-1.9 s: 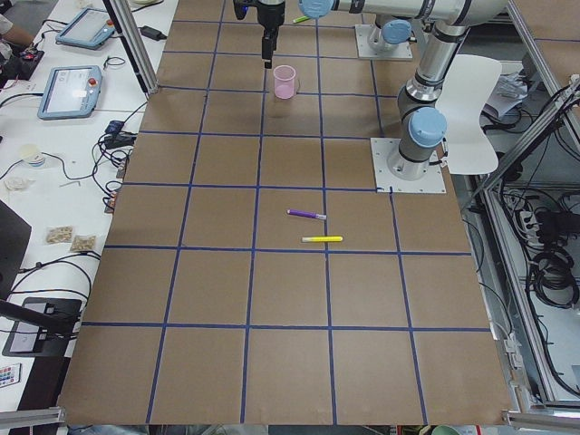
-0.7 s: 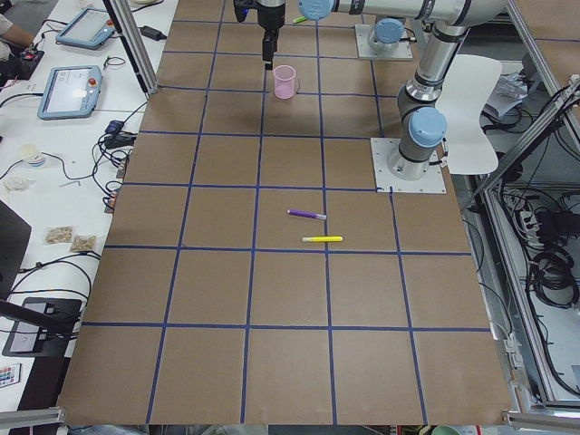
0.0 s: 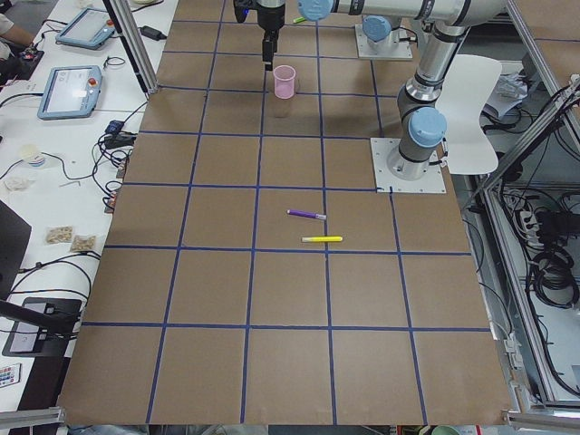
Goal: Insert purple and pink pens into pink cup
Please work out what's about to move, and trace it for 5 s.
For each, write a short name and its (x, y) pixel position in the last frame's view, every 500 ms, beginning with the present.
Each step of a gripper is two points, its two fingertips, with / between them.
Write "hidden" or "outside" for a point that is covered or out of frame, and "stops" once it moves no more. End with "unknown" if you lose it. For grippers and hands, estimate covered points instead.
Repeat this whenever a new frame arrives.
pink pen: hidden hidden (274, 7) (274, 7) (274, 7) hidden hidden hidden hidden hidden (277, 54)
robot's left gripper: (270, 71)/(274, 54) (272, 94)/(277, 76) (271, 160)/(279, 139) (279, 197)/(287, 176) (288, 214)/(294, 193) (290, 222)/(295, 201) (292, 222)/(296, 204) (293, 221)/(296, 206) (293, 219)/(295, 212) (291, 217)/(292, 213) (285, 213)/(286, 209)
robot's right gripper: outside outside outside outside (270, 3)/outside (270, 6)/(277, 4) (270, 3)/(272, 2) outside (243, 2)/(246, 1) (251, 27)/(254, 26) (266, 45)/(269, 44)

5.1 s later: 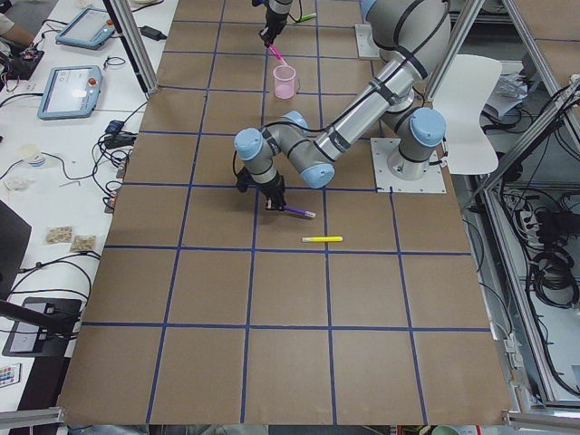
purple pen: (296, 211) (293, 201) (290, 190) (284, 174) (275, 152) (266, 129) (269, 93) (272, 67) (277, 62) (278, 65) (280, 73)
pink pen: (277, 54) (278, 58) (278, 61) hidden hidden hidden hidden (285, 78) stops
robot's left gripper: (283, 210)/(284, 206) (278, 202)/(279, 198) (276, 187)/(277, 183) (271, 177)/(273, 173) (261, 152)/(262, 148) (249, 110)/(251, 106) (251, 71)/(252, 67) (259, 58)/(260, 55) (266, 52)/(266, 48) (269, 59)/(269, 56) (269, 66)/(270, 63)
robot's right gripper: (268, 47)/(270, 45) (267, 49)/(270, 47) (267, 52)/(269, 50) (266, 54)/(273, 48) (258, 41)/(270, 30) (255, 6)/outside outside outside outside outside outside

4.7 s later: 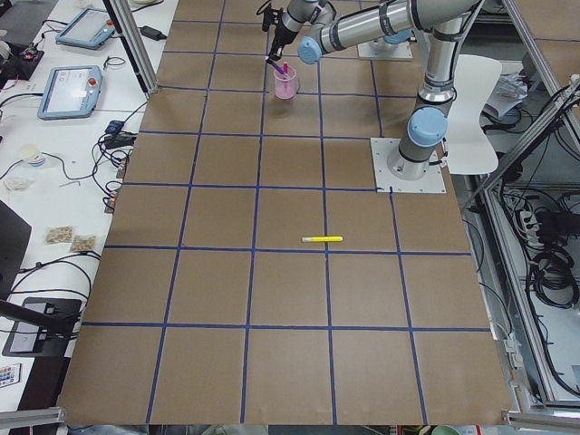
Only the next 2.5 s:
purple pen: (278, 69) (281, 75) (284, 82) stops
robot's left gripper: (269, 63)/(270, 60) (270, 68)/(270, 65) (269, 72)/(270, 62) (257, 64)/(259, 51) (258, 65)/(264, 49) (269, 73)/(273, 55)

